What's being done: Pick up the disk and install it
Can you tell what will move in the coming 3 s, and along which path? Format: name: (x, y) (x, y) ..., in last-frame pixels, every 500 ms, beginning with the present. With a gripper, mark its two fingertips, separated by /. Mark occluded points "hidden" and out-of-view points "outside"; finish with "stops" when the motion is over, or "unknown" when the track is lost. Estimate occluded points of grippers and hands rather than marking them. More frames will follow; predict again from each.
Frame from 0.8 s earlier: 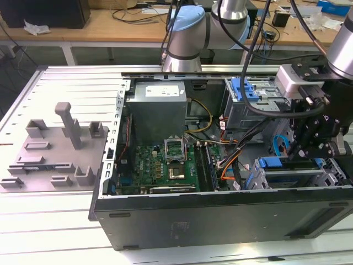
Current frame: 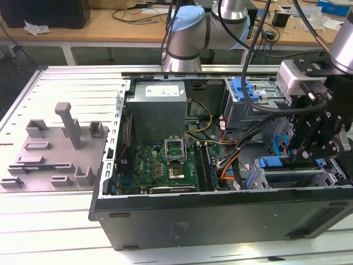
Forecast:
gripper: (294, 148)/(300, 160) (296, 144)/(302, 156) (297, 140)/(304, 152) (297, 136)/(304, 148) (298, 136)/(301, 142) (297, 137)/(297, 137) (290, 137)/(290, 138)

